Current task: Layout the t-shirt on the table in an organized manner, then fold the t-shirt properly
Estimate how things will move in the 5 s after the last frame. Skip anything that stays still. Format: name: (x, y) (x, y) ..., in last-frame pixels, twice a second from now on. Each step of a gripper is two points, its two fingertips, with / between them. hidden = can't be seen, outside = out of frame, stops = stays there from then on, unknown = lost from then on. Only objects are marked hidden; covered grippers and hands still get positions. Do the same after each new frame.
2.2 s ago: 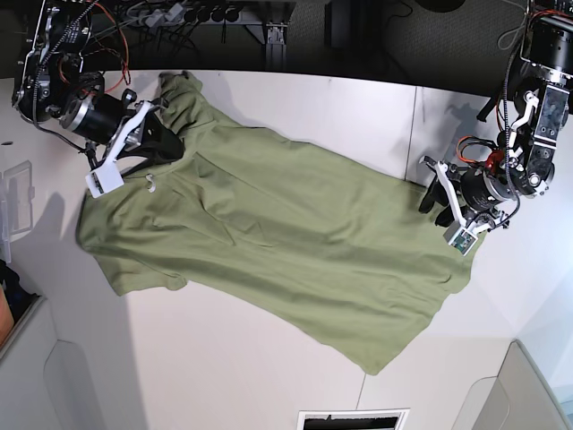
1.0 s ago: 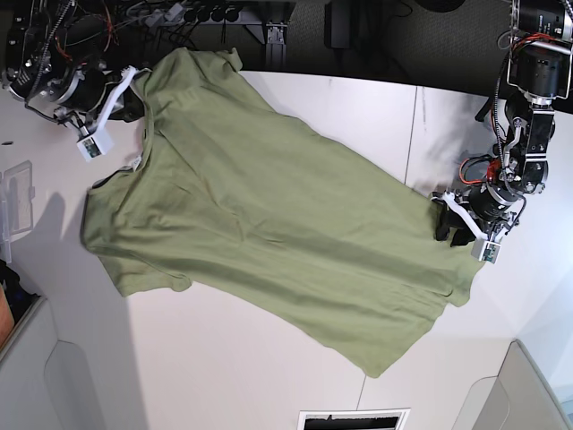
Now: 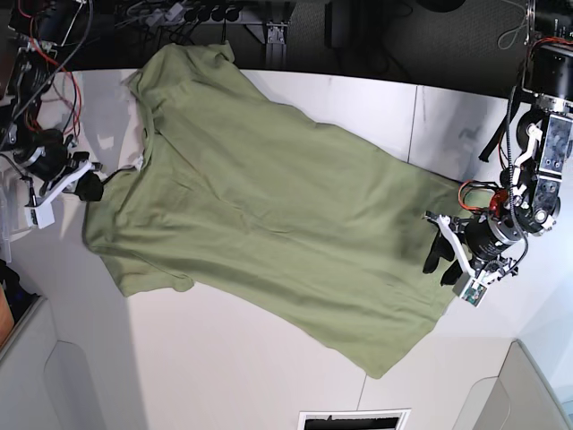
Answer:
olive green t-shirt: (268, 213) (282, 212) (277, 213) (274, 209) (273, 203) stops
robot's left gripper: (435, 281)/(415, 269) (428, 215)/(411, 204) (398, 166)/(381, 151) (445, 205)/(426, 191) (472, 183)/(453, 172) (492, 163)/(473, 154) (494, 148)/(467, 132) (497, 134)/(471, 121) (483, 126)/(459, 111) (468, 116)/(467, 116) (467, 127)/(447, 116)
robot's right gripper: (96, 205)/(96, 205) (125, 252)/(125, 252) (124, 287)/(124, 287) (155, 169)/(155, 169) (138, 164)/(138, 164) (50, 164)/(50, 164) (55, 106)/(35, 102) (101, 105)/(82, 103) (106, 96)/(98, 96) stops

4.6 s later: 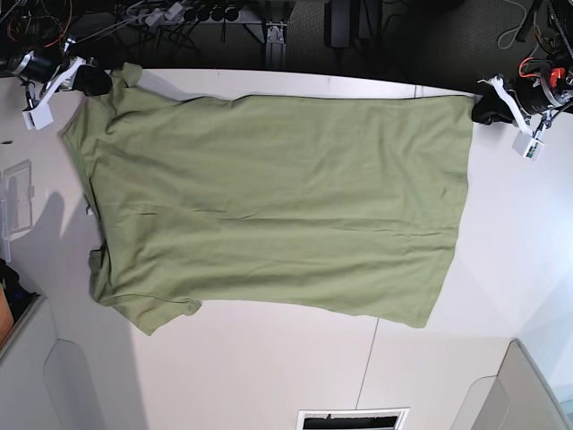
olive green t-shirt: (271, 202) (271, 202) (271, 206) (271, 214) (267, 236) (266, 245) (266, 245) (266, 245) (266, 245) (266, 245) (263, 221)
robot's left gripper: (465, 117)/(464, 116) (466, 126)/(446, 114) (446, 111)/(444, 111) (473, 161)/(472, 160) (448, 206)/(447, 205) (451, 211)/(437, 203) (476, 253)/(462, 245) (426, 223)/(415, 215) (487, 188)/(468, 182) (473, 177)/(450, 173) (441, 196)/(419, 191)
robot's right gripper: (102, 97)/(102, 97) (102, 97)/(102, 97) (104, 102)/(103, 102) (87, 151)/(87, 151) (74, 199)/(74, 198) (85, 215)/(74, 211) (73, 242)/(66, 241) (97, 239)/(97, 239) (39, 221)/(24, 214) (62, 192)/(46, 180) (97, 210)/(82, 200)

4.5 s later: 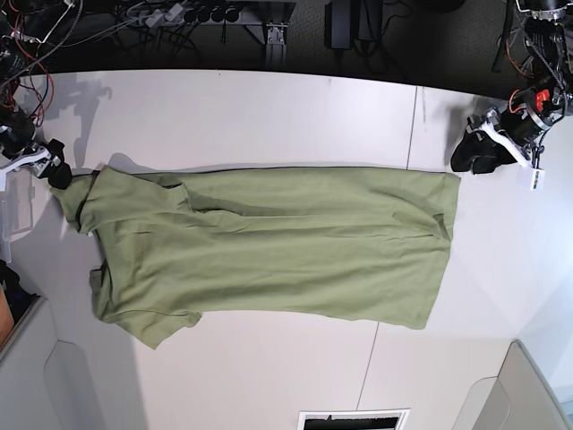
olive green t-shirt: (266, 245) (263, 221) (261, 197) (259, 178) (257, 174) (256, 171) (256, 171) (256, 171) (256, 171) (251, 162) (255, 134)
robot's left gripper: (473, 177)/(450, 173) (441, 196)/(419, 191) (450, 174)/(448, 173) (444, 125)/(441, 124) (489, 155)/(474, 148) (473, 232)/(449, 218) (470, 255)/(447, 251) (436, 269)/(413, 264) (423, 249)/(422, 249) (442, 215)/(442, 214) (445, 158)/(445, 157)
robot's right gripper: (62, 192)/(46, 180) (97, 210)/(82, 200) (81, 191)/(80, 190) (71, 126)/(70, 125) (40, 153)/(24, 149) (45, 247)/(27, 241) (81, 264)/(61, 256) (96, 261)/(76, 254) (96, 260)/(95, 260) (83, 243)/(82, 243) (85, 184)/(83, 185)

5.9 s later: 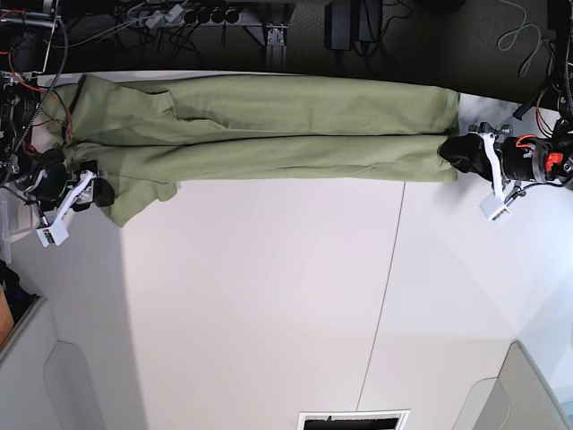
olive green t-shirt: (255, 131) (255, 131) (259, 129) (266, 127) (266, 127) (266, 128) (266, 131) (267, 138) (231, 136) (220, 137) (219, 138)
robot's left gripper: (447, 161)/(437, 150) (447, 161)/(437, 150) (444, 160)/(430, 146) (445, 169)/(429, 154) (476, 169)/(457, 157) (445, 148)/(427, 140) (422, 156)/(421, 155) (425, 188)/(423, 186) (316, 156)/(314, 154) (260, 157)/(234, 131) (245, 178)/(217, 152)
robot's right gripper: (110, 212)/(89, 214) (135, 214)/(134, 214) (133, 186)/(132, 186) (143, 134)/(119, 145) (135, 137)/(110, 146) (137, 136)/(114, 142) (139, 136)/(115, 143) (145, 138)/(122, 144) (155, 138)/(132, 143) (155, 139)/(132, 144) (151, 143)/(127, 148)

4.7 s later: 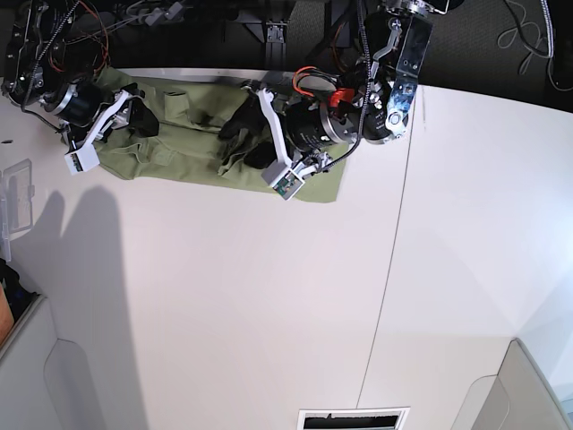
olive green t-shirt: (220, 138) (218, 138) (213, 137) (234, 137) (208, 145) (196, 154) (209, 156) (231, 154) (240, 153) (240, 153) (245, 157)
robot's left gripper: (240, 167)/(213, 141) (247, 170)/(222, 140) (340, 197)/(312, 172) (403, 178)/(376, 163) (362, 164)/(337, 146) (301, 135)/(279, 112) (286, 133)/(263, 111) (287, 134)/(264, 111) (389, 176)/(363, 157) (307, 158)/(289, 128) (263, 131)/(244, 107)
robot's right gripper: (155, 139)/(131, 144) (140, 162)/(115, 168) (76, 155)/(49, 153) (122, 139)/(99, 139) (85, 166)/(82, 166) (85, 197)/(82, 198) (212, 191)/(209, 192) (291, 163)/(266, 184) (193, 248)/(193, 248) (193, 287)/(193, 287) (231, 245)/(231, 245)

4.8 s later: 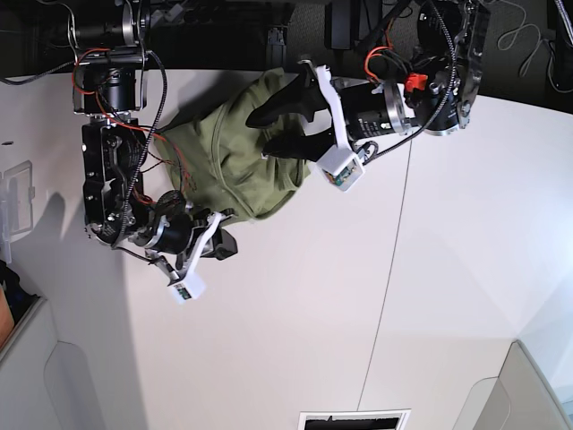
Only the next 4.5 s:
olive green t-shirt: (240, 153) (251, 162) (263, 170) (264, 174) (262, 177) (262, 176) stops
robot's left gripper: (262, 144)/(244, 114) (278, 164)/(260, 142) (281, 237)/(262, 217) (309, 224)/(294, 195) (296, 162)/(278, 143) (311, 201)/(293, 178) (401, 114)/(381, 92) outside outside unknown
robot's right gripper: (230, 260)/(230, 260) (213, 223)/(213, 223) (227, 173)/(227, 174) (217, 222)/(216, 222) (259, 199)/(259, 200) (264, 227)/(263, 227) (165, 142)/(165, 142) (150, 18)/(150, 18) outside unknown

